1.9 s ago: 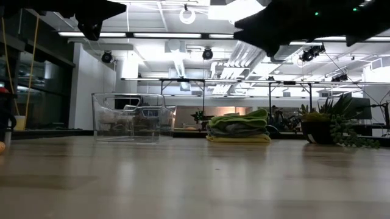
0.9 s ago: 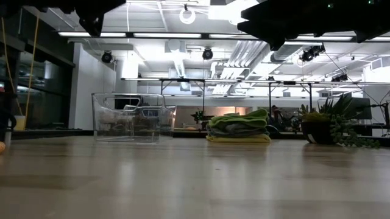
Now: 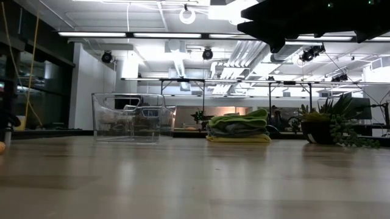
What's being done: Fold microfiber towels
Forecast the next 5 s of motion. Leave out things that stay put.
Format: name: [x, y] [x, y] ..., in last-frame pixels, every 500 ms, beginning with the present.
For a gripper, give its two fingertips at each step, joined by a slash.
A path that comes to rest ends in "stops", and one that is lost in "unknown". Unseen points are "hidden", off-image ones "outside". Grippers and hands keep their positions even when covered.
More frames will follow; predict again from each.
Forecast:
orange microfiber towel: [1, 147] [1, 147] [8, 148] [19, 149] [30, 151] [30, 151] [30, 151] [35, 152] [114, 156] [119, 156] [119, 156]
robot's left gripper: outside outside outside outside [151, 122]/[151, 122] [167, 64]/[166, 64] outside outside [156, 108]/[156, 108] [16, 19]/[14, 18] outside
robot's right gripper: [240, 15]/[237, 27] [240, 15]/[237, 27] [240, 15]/[237, 27] [240, 17]/[237, 29] [240, 18]/[237, 29] [241, 23]/[238, 34] [241, 24]/[238, 36] [241, 24]/[238, 36] [240, 26]/[238, 38] [241, 29]/[238, 41] [240, 26]/[238, 38]

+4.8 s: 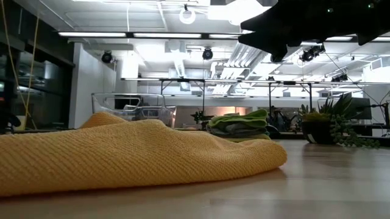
orange microfiber towel: [119, 156] [119, 156] [119, 156] [119, 152] [119, 148] [122, 140] [124, 131] [107, 135] stops
robot's left gripper: outside outside outside outside outside [129, 14]/[129, 14] [6, 57]/[6, 57] outside outside outside outside
robot's right gripper: [241, 26]/[238, 39] [239, 30]/[238, 41] [239, 30]/[238, 41] [239, 30]/[238, 41] [239, 29]/[237, 40] [239, 33]/[238, 44] [239, 34]/[238, 45] [240, 40]/[238, 53] [224, 130]/[222, 126] [213, 132]/[210, 126] [208, 126]/[207, 123]

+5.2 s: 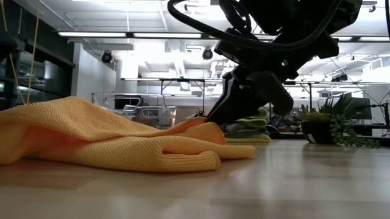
orange microfiber towel: [107, 135] [108, 130] [171, 99] [196, 65] [186, 54] [118, 62] [97, 55] [124, 57] [118, 57] [117, 57] [114, 56]
robot's left gripper: outside [8, 84]/[8, 84] [95, 6]/[95, 6] outside outside outside outside outside outside outside outside
robot's right gripper: [207, 125]/[206, 124] [207, 123]/[207, 123] [235, 42]/[235, 42] outside outside outside [281, 5]/[281, 5] [242, 54]/[240, 63] [199, 49]/[198, 61] [147, 34]/[149, 43] outside/[61, 10]

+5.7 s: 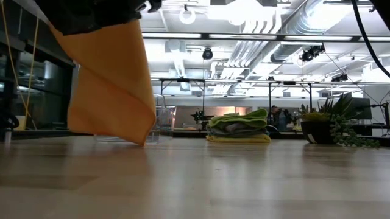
orange microfiber towel: [110, 55] [108, 55] [107, 55] [110, 54] [111, 55] [110, 56] [111, 56] [127, 57] [154, 59] [181, 60] [201, 62]
robot's right gripper: [66, 28]/[92, 23] [47, 11]/[81, 19] [45, 5]/[77, 17] [47, 7]/[75, 19] [64, 16]/[85, 24] [47, 14]/[64, 23] [62, 23]/[78, 30] [58, 20]/[58, 20] [126, 37]/[126, 37] outside outside

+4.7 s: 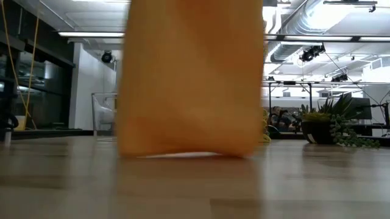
orange microfiber towel: [191, 61] [208, 62] [224, 63] [231, 72] [231, 84] [232, 97] [225, 144] [219, 145] [216, 149] [213, 152] [213, 152]
robot's left gripper: outside outside outside outside outside outside [31, 127]/[31, 127] outside outside [80, 49]/[69, 42] [137, 104]/[137, 104]
robot's right gripper: outside outside [290, 3]/[290, 3] [294, 1]/[294, 1] outside [339, 72]/[339, 72] [345, 102]/[345, 102] [352, 107]/[352, 107] [362, 95]/[341, 96] [343, 122]/[333, 115] [273, 128]/[273, 128]

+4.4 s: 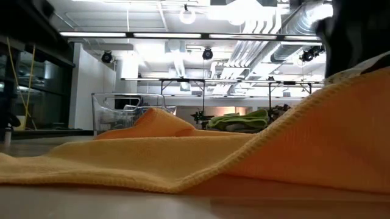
orange microfiber towel: [213, 152] [213, 152] [202, 160] [195, 167] [195, 167] [195, 167] [195, 167] [196, 170] [198, 173] stops
robot's left gripper: [71, 28]/[57, 17] [134, 84]/[134, 84] [129, 152]/[129, 152] [111, 147]/[111, 147] [147, 135]/[147, 135] [136, 10]/[136, 10] outside outside outside outside outside
robot's right gripper: [341, 99]/[329, 94] [281, 117]/[281, 117] [268, 145]/[268, 145] [285, 145]/[285, 145] [279, 120]/[279, 120] [294, 93]/[294, 93] [357, 130]/[357, 130] outside outside outside outside

